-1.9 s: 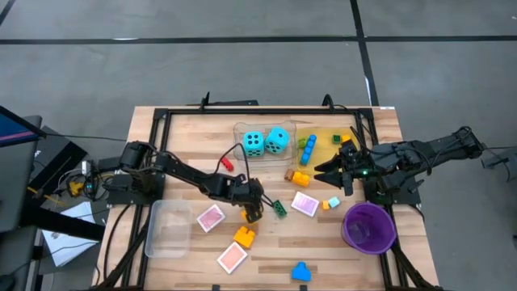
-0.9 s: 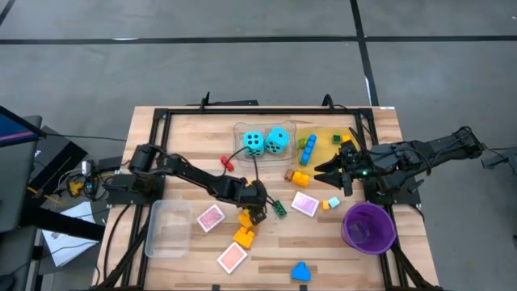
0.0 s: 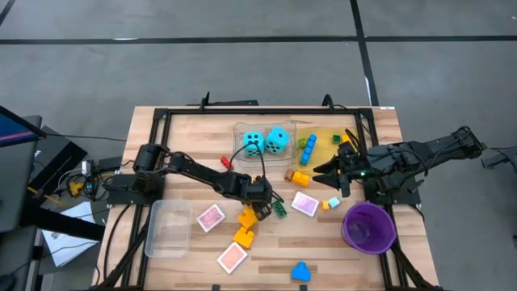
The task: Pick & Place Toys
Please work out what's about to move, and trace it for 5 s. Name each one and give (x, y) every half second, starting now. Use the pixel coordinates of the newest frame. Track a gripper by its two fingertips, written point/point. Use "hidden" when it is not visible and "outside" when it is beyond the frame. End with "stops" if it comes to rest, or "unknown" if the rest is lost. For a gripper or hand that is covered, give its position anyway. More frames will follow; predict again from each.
small yellow toy brick: (249, 209) hidden hidden hidden (300, 167) (300, 164) stops
robot's left gripper: (261, 196)/(264, 202) (287, 176)/(291, 179) (300, 169)/(302, 170) (303, 165)/(305, 165) (304, 163)/(305, 162) stops
robot's right gripper: (313, 179)/(313, 171) (313, 181)/(313, 172) (315, 171)/(317, 157) (308, 178)/(312, 158) (302, 174)/(307, 154) (301, 174)/(307, 154) (298, 170)/(302, 151) (287, 176)/(292, 157) (292, 171)/(297, 152) (292, 171)/(296, 154) (293, 168)/(295, 159)

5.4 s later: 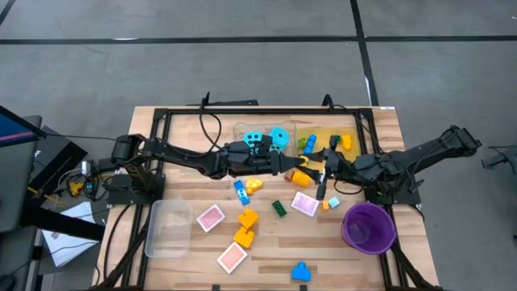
robot's left gripper: (303, 162)/(305, 162) (282, 175)/(283, 185) (269, 178)/(270, 185) (262, 180)/(263, 184) (258, 189)/(258, 190) (250, 193)/(250, 194) stops
robot's right gripper: (296, 165)/(298, 156) (313, 158)/(316, 152) (332, 162)/(337, 159) (343, 152)/(350, 151) (337, 142)/(343, 140) (334, 139)/(340, 138) (336, 137)/(343, 137) (337, 140)/(344, 140) (334, 137)/(341, 138) (334, 136)/(342, 137) (332, 132)/(342, 133)

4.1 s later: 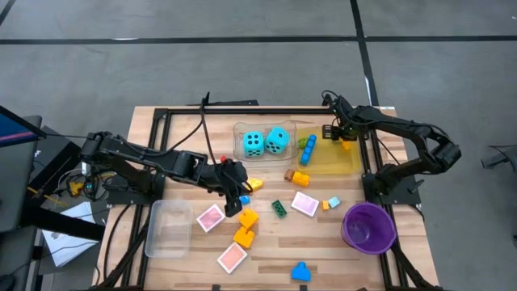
robot's left gripper: (249, 193)/(249, 194) (250, 193)/(250, 193) (250, 193)/(250, 193) (250, 189)/(250, 189) (248, 186)/(249, 191) (240, 190)/(244, 207) (224, 206)/(227, 229) (207, 206)/(218, 222) (207, 210)/(214, 228) (209, 209)/(219, 225) (207, 209)/(218, 225)
robot's right gripper: (334, 137)/(341, 138) (334, 136)/(342, 137) (331, 130)/(341, 132) (323, 134)/(331, 134) (322, 138)/(328, 137) (321, 142)/(327, 140) (320, 150)/(325, 147) stops

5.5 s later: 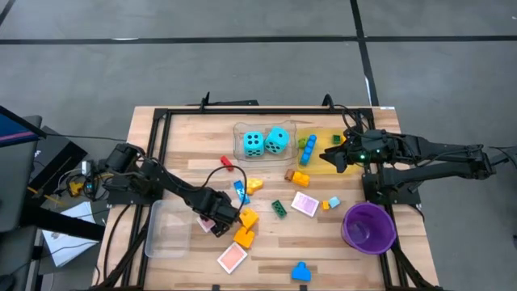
pink deck of cards: (211, 217) (211, 218) (216, 219) (230, 216) (245, 214) (256, 212) (259, 212) (261, 212) (262, 213) (270, 215) (270, 210)
robot's left gripper: (206, 210)/(217, 226) (208, 212)/(217, 225) (212, 215)/(221, 228) (226, 213)/(234, 224) (249, 203)/(255, 214) (260, 207)/(263, 216) (266, 203)/(267, 208) (266, 207)/(266, 212) (264, 209)/(261, 217) (264, 200)/(263, 211) (263, 199)/(265, 209)
robot's right gripper: (319, 156)/(324, 151) (320, 156)/(325, 152) (320, 157)/(325, 151) (319, 163)/(322, 156) (311, 173)/(310, 161) (291, 194)/(287, 179) (274, 203)/(270, 189) (266, 212)/(259, 199) (267, 209)/(264, 206) (278, 215)/(277, 212) (272, 201)/(272, 198)

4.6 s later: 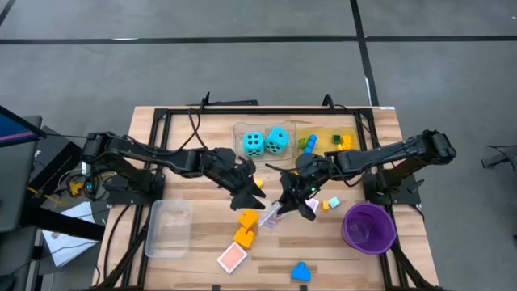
pink deck of cards: (272, 215) (270, 209) (267, 202) (264, 200) (261, 202) (233, 210) (198, 220) (164, 230) (166, 230) (168, 234) (168, 236)
robot's left gripper: (265, 198)/(265, 209) (263, 198)/(265, 208) (264, 194)/(267, 201) (266, 193)/(267, 197) (264, 200)/(264, 202) (229, 236)/(229, 239) (192, 242)/(193, 245) (163, 235)/(163, 238) (165, 233)/(165, 237) (170, 236)/(170, 239) (171, 237)/(171, 241)
robot's right gripper: (276, 213)/(275, 209) (272, 200)/(272, 197) (270, 199)/(269, 196) (268, 196)/(268, 193) (268, 199)/(267, 192) (270, 203)/(268, 193) (271, 205)/(268, 194) (263, 198)/(260, 189) stops

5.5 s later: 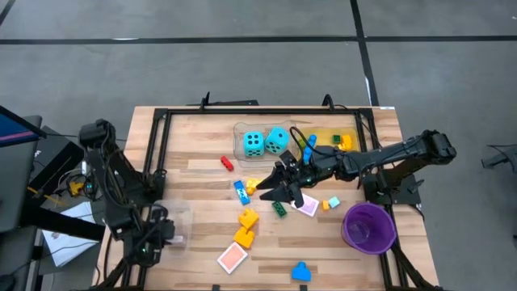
robot's left gripper: (171, 241)/(170, 244) (172, 241)/(171, 245) (171, 240)/(171, 244) (170, 239)/(170, 242) (170, 234)/(169, 249) (170, 234)/(169, 245) (169, 232)/(167, 242) (168, 235)/(167, 240) (167, 234)/(167, 237) (167, 230)/(167, 234) (168, 228)/(167, 238)

